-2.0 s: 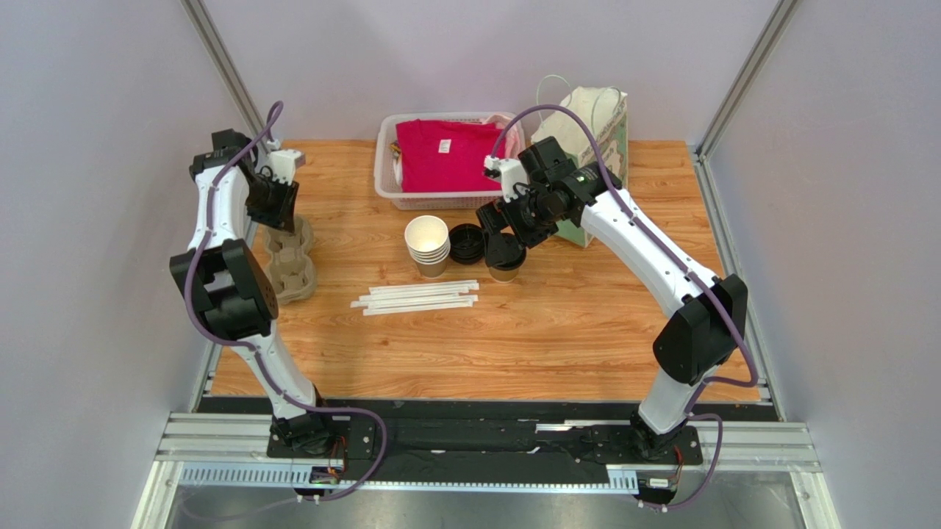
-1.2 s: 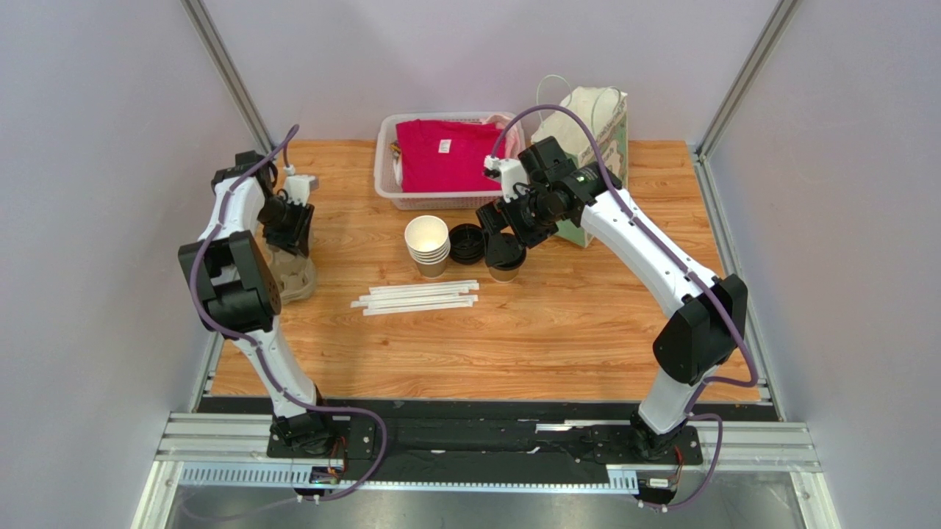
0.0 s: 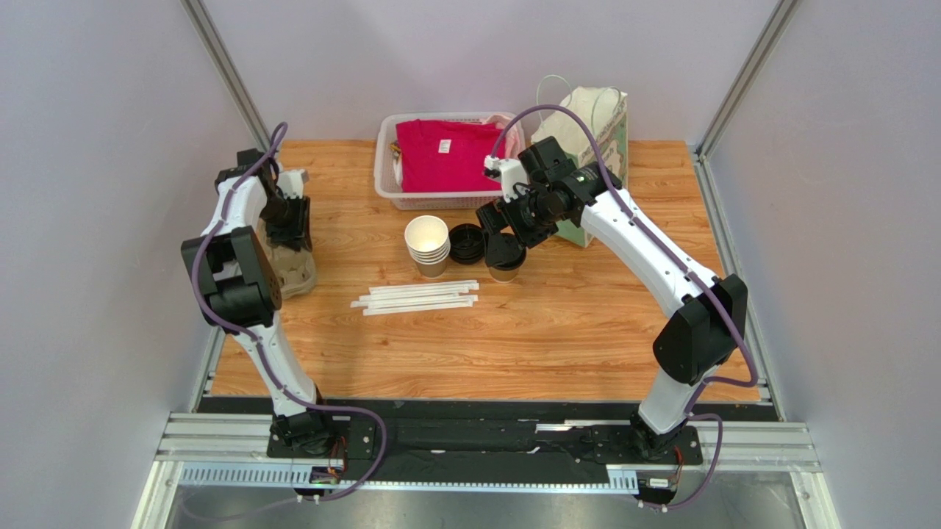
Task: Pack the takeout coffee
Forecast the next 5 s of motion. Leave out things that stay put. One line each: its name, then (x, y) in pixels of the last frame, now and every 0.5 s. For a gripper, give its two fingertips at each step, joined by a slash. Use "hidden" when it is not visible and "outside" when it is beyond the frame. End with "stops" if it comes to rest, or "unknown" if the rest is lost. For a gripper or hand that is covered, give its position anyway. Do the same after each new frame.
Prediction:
brown pulp cup carrier: (287, 254) (288, 251) (290, 246) (279, 233) (297, 273) (307, 299) (304, 301) (302, 311) stops
green paper bag: (582, 166) (582, 166) (582, 166) (582, 166) (582, 166) (582, 166) (582, 166) (582, 166) (582, 166) (587, 174) (596, 214)
robot's left gripper: (301, 249)/(311, 249) (304, 249)/(304, 249) (296, 245)/(296, 245) (287, 233)/(287, 233) (319, 288)/(319, 288) (314, 283)/(314, 283) (316, 316)/(328, 321) (314, 285)/(341, 296) (318, 264)/(349, 276) (313, 220)/(348, 235) (335, 159)/(372, 180)
robot's right gripper: (489, 262)/(521, 244) (489, 262)/(521, 244) (488, 262)/(520, 244) (488, 263)/(519, 245) (492, 262)/(523, 243) (523, 230)/(557, 214) (581, 165)/(623, 149) (564, 140)/(603, 109) (544, 158)/(571, 123) (558, 167)/(570, 148) (599, 190)/(599, 190)

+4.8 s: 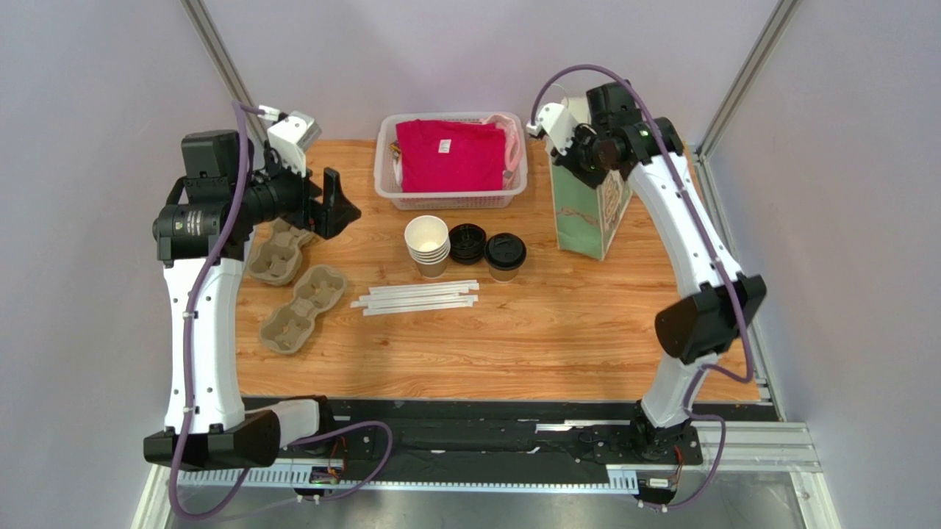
green paper bag: (593, 181) (603, 290) (593, 298) (586, 301) (570, 304) (563, 309) (562, 312) (554, 312) (541, 317) stops
robot's left gripper: (323, 192)/(359, 211) (410, 128)/(444, 147) (525, 180)/(550, 204) (571, 206)/(584, 219) (571, 240)/(571, 240) (555, 259)/(555, 259) (551, 260)/(551, 260) (540, 260)/(540, 260) (500, 249)/(500, 249) (485, 264)/(485, 264) (498, 295)/(498, 295)
robot's right gripper: (580, 174)/(580, 174) (607, 251)/(607, 251) (593, 291)/(593, 291) (590, 307)/(590, 307) (596, 281)/(617, 235) (601, 208)/(631, 180) (589, 225)/(609, 197) (573, 242)/(581, 227) (580, 250)/(580, 250) stops

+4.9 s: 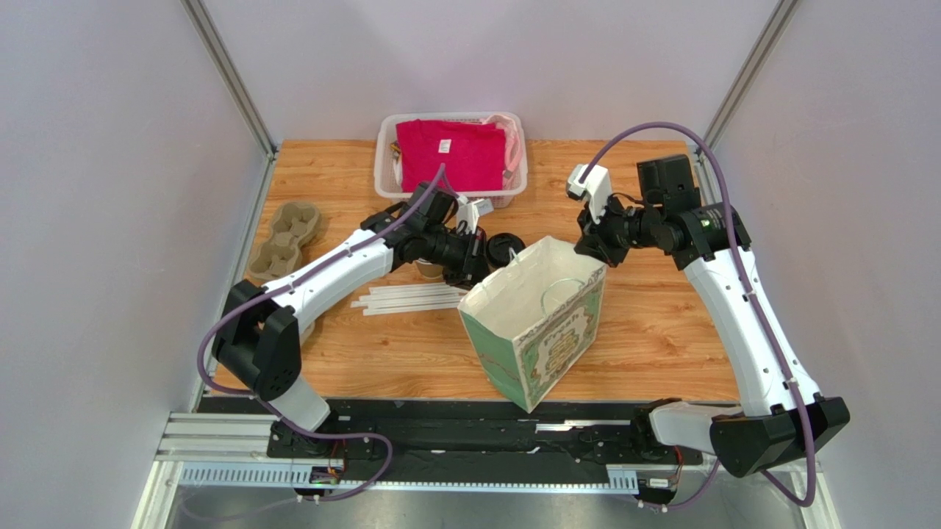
brown pulp cup carrier: (303, 309) (303, 309) (303, 309) (303, 309) (303, 309) (306, 307) (315, 310) (328, 312) (339, 271) (371, 210) (455, 210)
green paper bag: (534, 320) (544, 325) (544, 325) (545, 328) (545, 328) (543, 328) (538, 326) (539, 325) (545, 313) (555, 296) (564, 289)
robot's left gripper: (497, 294)/(497, 294) (453, 252)/(472, 257) (368, 223)/(384, 245) (332, 250)/(329, 269) (333, 258)/(326, 274) (335, 263)/(328, 277) (334, 270)/(330, 277) (331, 275)/(331, 275) (324, 228)/(324, 228) (309, 160)/(309, 160) (379, 175)/(379, 175)
robot's right gripper: (578, 249)/(578, 249) (579, 249)/(579, 249) (579, 249)/(579, 249) (575, 251)/(575, 251) (573, 250)/(573, 250) (573, 247)/(573, 247) (574, 245)/(574, 245) (574, 244)/(574, 244) (578, 237)/(578, 237) (584, 223)/(584, 223) (581, 212)/(581, 212)

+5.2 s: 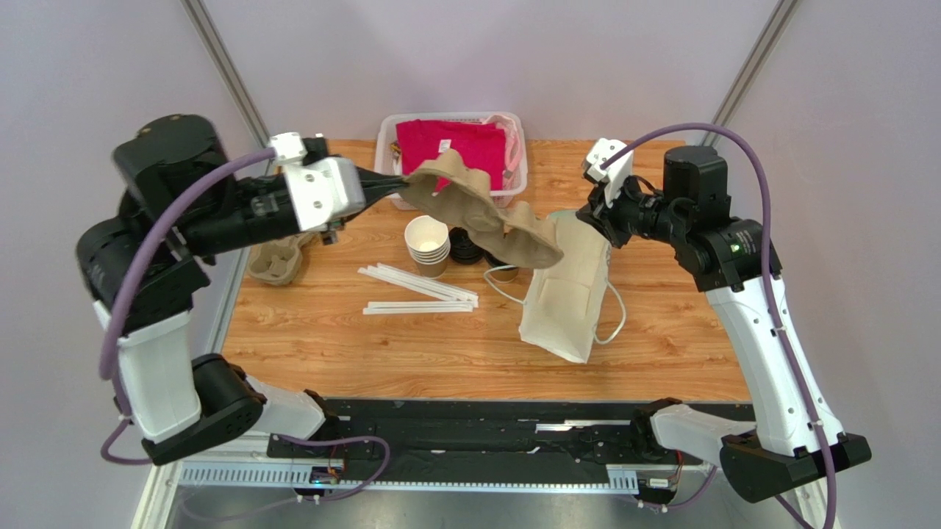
brown pulp cup carrier: (481, 210) (540, 257) (536, 260) (545, 267) (551, 271) (548, 291) (540, 311) (538, 324) (536, 328) stops
green paper bag: (566, 287) (546, 287) (535, 292) (542, 303) (536, 305) (539, 311) (539, 318) (537, 324) (537, 326) (534, 325) (529, 325)
robot's left gripper: (412, 181)/(412, 181) (507, 231)/(507, 231) (508, 233)/(508, 233) (531, 244)/(531, 244) (534, 238)/(534, 238) (538, 271)/(538, 271) (540, 290)/(540, 290) (540, 301)/(540, 301) (538, 304)/(538, 304) (531, 304)/(531, 304) (538, 293)/(534, 304)
robot's right gripper: (579, 213)/(579, 213) (579, 219)/(579, 219) (573, 231)/(573, 231) (567, 238)/(567, 238) (564, 239)/(564, 239) (563, 241)/(563, 241) (558, 250)/(558, 250) (558, 258)/(558, 258) stops

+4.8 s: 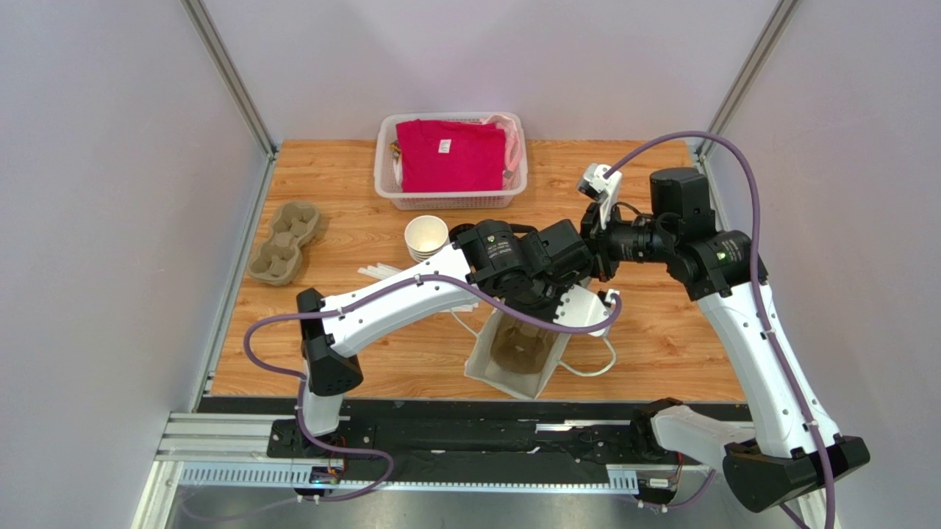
brown pulp cup carrier: (531, 331) (529, 332) (525, 332) (522, 335) (521, 336) (516, 342) (514, 340) (519, 324) (531, 304) stops
robot's left gripper: (536, 296)/(532, 305) (538, 291)/(533, 304) (547, 286)/(539, 309) (551, 288)/(541, 311) (553, 293)/(548, 304) (549, 301)/(549, 301) (539, 302)/(539, 302) (538, 295)/(538, 295) (539, 291)/(539, 291) (540, 285)/(533, 301) (553, 275)/(543, 295)

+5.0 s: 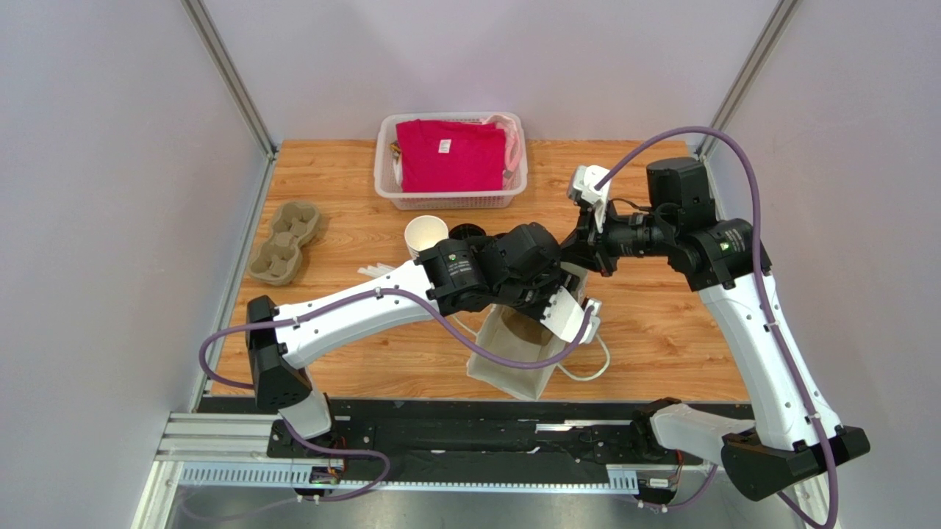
brown pulp cup carrier: (534, 306) (535, 309) (532, 311) (522, 326) (522, 332) (526, 328) (528, 330) (524, 340) hidden hidden (594, 341)
green paper bag: (529, 325) (525, 323) (526, 320) (521, 317) (520, 323) (527, 323) (532, 323) (521, 327) (548, 325) (581, 322) (596, 319)
robot's left gripper: (553, 275)/(543, 295) (546, 290)/(546, 290) (544, 290)/(544, 290) (531, 306)/(531, 306) (530, 311)/(530, 311) (540, 291)/(528, 318) (549, 277)/(535, 312) (535, 248)/(525, 298) (474, 155)/(493, 199) (486, 183)/(509, 209) (497, 213)/(524, 236)
robot's right gripper: (554, 255)/(554, 255) (555, 258)/(555, 258) (556, 251)/(556, 251) (556, 250)/(556, 250) (556, 251)/(556, 251) (555, 253)/(555, 253) (555, 254)/(555, 254) (554, 264)/(554, 264) (585, 269)/(585, 269) (637, 262)/(637, 262) (654, 259)/(654, 259)

